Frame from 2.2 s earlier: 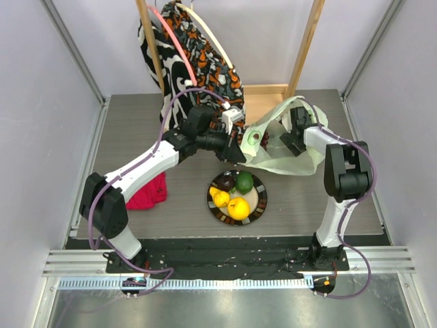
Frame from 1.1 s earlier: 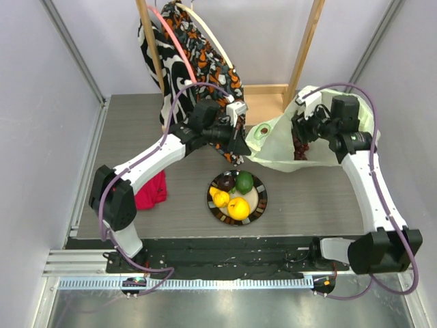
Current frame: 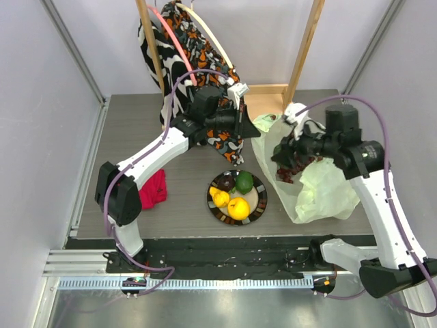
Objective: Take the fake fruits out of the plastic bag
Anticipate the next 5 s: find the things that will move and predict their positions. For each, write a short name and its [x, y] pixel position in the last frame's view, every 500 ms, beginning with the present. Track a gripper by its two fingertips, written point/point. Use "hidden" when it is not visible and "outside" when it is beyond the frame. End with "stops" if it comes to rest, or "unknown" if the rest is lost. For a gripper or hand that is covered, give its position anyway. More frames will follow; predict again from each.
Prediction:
pale green plastic bag: [305, 169] [303, 169] [302, 168] [302, 168] [296, 173] [304, 181] [301, 182] [302, 179] [296, 173] [295, 168] [300, 162]
bunch of red grapes: [294, 169] hidden [294, 159] [294, 160] hidden [290, 171] hidden [285, 173] [281, 166] [277, 156] [281, 163]
dark green avocado: [282, 152] [249, 190] [253, 199] [250, 199] stops
robot's left gripper: [260, 133]/[260, 133] [255, 132]/[255, 132] [250, 136]/[250, 136] [249, 137]/[249, 138] [246, 147]/[246, 147] [246, 157]/[246, 157] [251, 155]/[252, 155] [253, 153]/[253, 153] [253, 153]/[253, 153] [257, 146]/[257, 146] [257, 130]/[257, 130]
robot's right gripper: [272, 157]/[280, 145] [239, 196]/[240, 182] [249, 209]/[251, 196] [246, 206]/[251, 185] [277, 193]/[286, 172] [323, 208]/[330, 188] [287, 188]/[292, 173] [289, 174]/[298, 164] [289, 161]/[291, 159] [287, 151]/[288, 151] [287, 163]/[287, 162]

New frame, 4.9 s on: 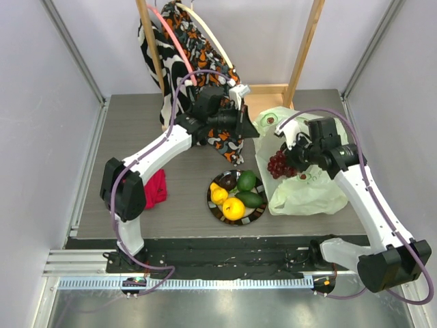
pale green plastic bag: [301, 163] [295, 156] [290, 153] [285, 154] [282, 152] [281, 150] [294, 145] [299, 157] [313, 155] stops
bunch of red grapes: [282, 165] [275, 152] [270, 129] [274, 103] [233, 131] [218, 160] [249, 145] [231, 152] [237, 177] [232, 188] [229, 189]
robot's left gripper: [258, 133]/[259, 134] [261, 112]/[262, 112] [266, 108]/[266, 108] [262, 91]/[274, 97] [216, 62]/[231, 76] [183, 84]/[198, 91] [174, 82]/[188, 87] [174, 100]/[187, 103] [164, 105]/[177, 105] stops
robot's right gripper: [287, 162]/[287, 161] [282, 175]/[282, 175] [277, 131]/[277, 131] [284, 101]/[284, 101] [238, 127]/[238, 127] [211, 162]/[211, 162] [280, 134]/[280, 134] [244, 153]/[245, 153] [245, 172]/[245, 172] [241, 187]/[243, 178] [250, 187]/[253, 171]

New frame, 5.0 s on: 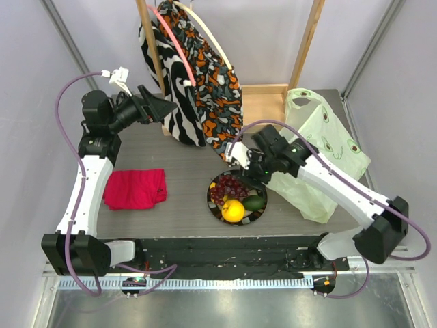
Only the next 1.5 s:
pale green plastic bag: [315, 155] [322, 155] [343, 127] [341, 125]
robot's left gripper: [163, 104]/[175, 103] [164, 105]/[176, 103] [135, 124]/[156, 119] [131, 157]/[153, 154]
robot's right gripper: [250, 187]/[253, 171] [297, 172]/[308, 165] [288, 148]/[309, 136] [285, 171]/[308, 166]

